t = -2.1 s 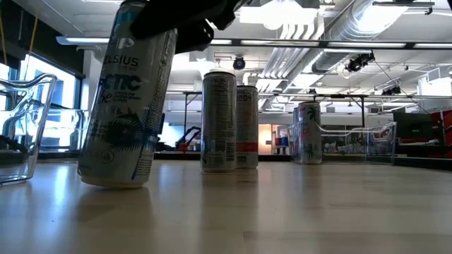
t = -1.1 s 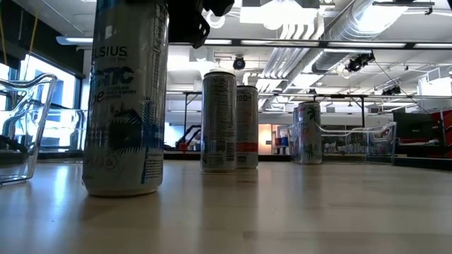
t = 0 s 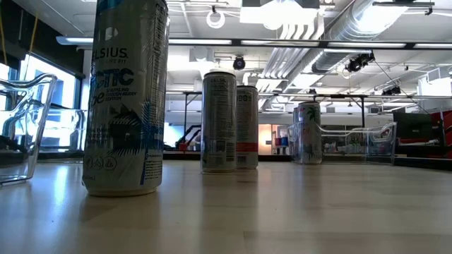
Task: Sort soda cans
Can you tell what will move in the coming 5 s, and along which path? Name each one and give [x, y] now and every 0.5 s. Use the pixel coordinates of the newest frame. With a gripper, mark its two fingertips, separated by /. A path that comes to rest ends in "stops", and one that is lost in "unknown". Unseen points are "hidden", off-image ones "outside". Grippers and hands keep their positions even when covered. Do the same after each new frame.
blue and white Celsius Arctic Vibe can: [126, 89] [127, 69] [128, 49] [129, 37] hidden hidden hidden hidden hidden hidden hidden
robot's left gripper: outside [164, 37]/[129, 2] [162, 55]/[139, 30] outside outside outside outside outside outside [191, 8]/outside [215, 63]/[220, 55]
robot's right gripper: outside outside outside outside outside outside outside outside outside [289, 31]/[282, 41] [282, 44]/[289, 59]

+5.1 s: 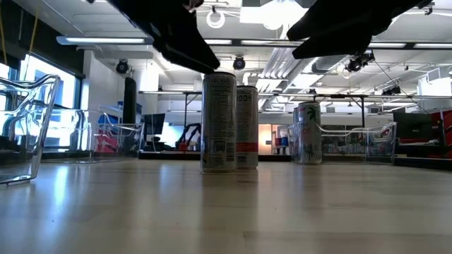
Celsius Tropical Vibe can: [219, 122] [219, 122] [216, 122] [202, 111] [142, 78] [88, 76] [75, 94] [68, 107] [61, 120] [61, 122] [61, 124]
robot's left gripper: [213, 72]/[219, 66] [215, 71]/[224, 67] [226, 90]/[236, 88] [208, 73]/[217, 72] [141, 14]/[151, 10] [88, 56]/[99, 56] [81, 71]/[93, 72] [72, 87]/[85, 89] [69, 94]/[81, 97] stops
robot's right gripper: [287, 38]/[292, 56] [294, 28]/[300, 48] [293, 31]/[299, 48] [294, 33]/[299, 49] [294, 33]/[299, 49] [286, 39]/[294, 54] stops

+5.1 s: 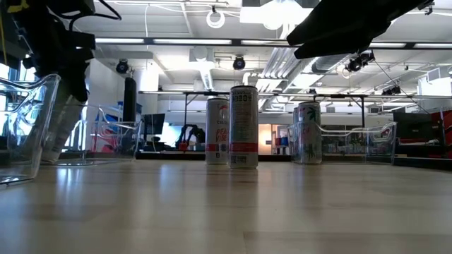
Celsius Tropical Vibe can: [61, 125] [65, 135] [70, 145] [73, 150] [75, 150] [79, 149] [80, 149] [91, 149] [106, 108] [128, 57] [149, 18]
clear plastic bin: [64, 135] [65, 135] [66, 135] [68, 135] [70, 135] [74, 135] [75, 135] [79, 135] stops
clear plastic bin: [111, 140] [111, 140] [112, 140] [113, 140] [115, 140] [119, 140] [122, 140] [127, 140] stops
robot's left gripper: [70, 100]/[83, 102] [72, 100]/[84, 100] [87, 94]/[98, 92] [87, 121]/[101, 127] [83, 139]/[94, 148] [86, 144]/[97, 153] [90, 143]/[102, 151] [98, 152]/[111, 160] [112, 132]/[122, 136] [147, 55]/[152, 44] [197, 9]/outside
robot's right gripper: [287, 42]/[295, 56] [287, 42]/[295, 55] [287, 43]/[295, 57] [278, 53]/[288, 63] [279, 51]/[289, 62] [279, 51]/[289, 62] [279, 51]/[289, 62] [279, 51]/[289, 62] [279, 51]/[289, 62] [268, 25]/[276, 41] outside/[254, 6]

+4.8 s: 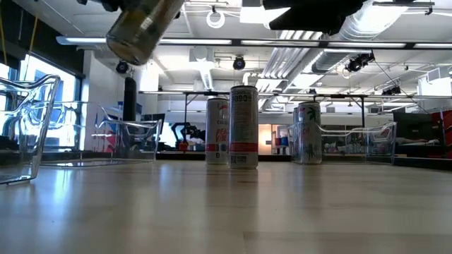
Celsius Tropical Vibe can: [147, 20] [151, 14] [150, 12] [154, 29] [158, 46] [162, 61] [167, 65] [173, 76] [185, 100] [191, 112] [189, 111]
robot's left gripper: [181, 12]/outside outside outside outside [201, 25]/outside [191, 42]/[171, 19] [196, 44]/[180, 22] [203, 40]/[187, 14] [181, 20]/[180, 6] [170, 21]/[169, 6] [171, 29]/[169, 16]
robot's right gripper: [263, 5]/[269, 25] outside outside outside outside outside/[177, 16] outside/[180, 23] [178, 6]/[183, 29] [189, 47]/[197, 63] [184, 47]/[193, 68] [182, 18]/[191, 43]

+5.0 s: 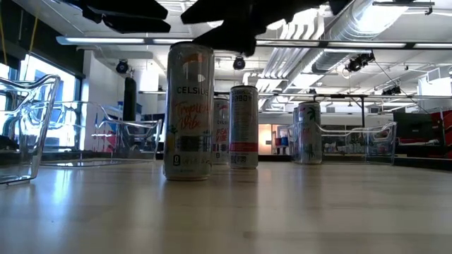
Celsius Tropical Vibe can: [189, 111] [189, 111] [189, 111] [189, 111] [169, 88] [120, 49] [85, 65] [112, 80] [91, 75] [77, 91] [68, 115]
robot's left gripper: [171, 29]/[169, 16] [198, 14]/outside [208, 70]/[215, 58] [200, 75]/[202, 64] [198, 73]/[193, 60] [129, 14]/[105, 7] [102, 44]/[84, 39] [134, 56]/[124, 50] [103, 58]/[92, 50] [89, 77]/[77, 70] [88, 89]/[71, 81]
robot's right gripper: [182, 18]/[191, 43] outside outside outside outside outside outside outside outside outside outside

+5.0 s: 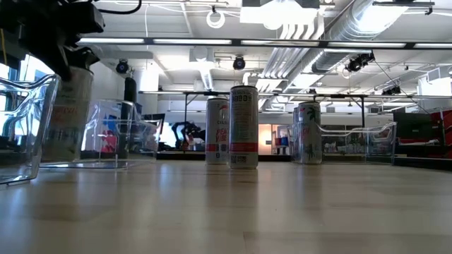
robot's left gripper: [88, 89]/[71, 81] [89, 88]/[69, 79] [86, 86]/[66, 73] [107, 55]/[101, 45] [131, 60]/[135, 53] [129, 43]/[122, 29] [130, 48]/[122, 35] [130, 51]/[122, 39] stops

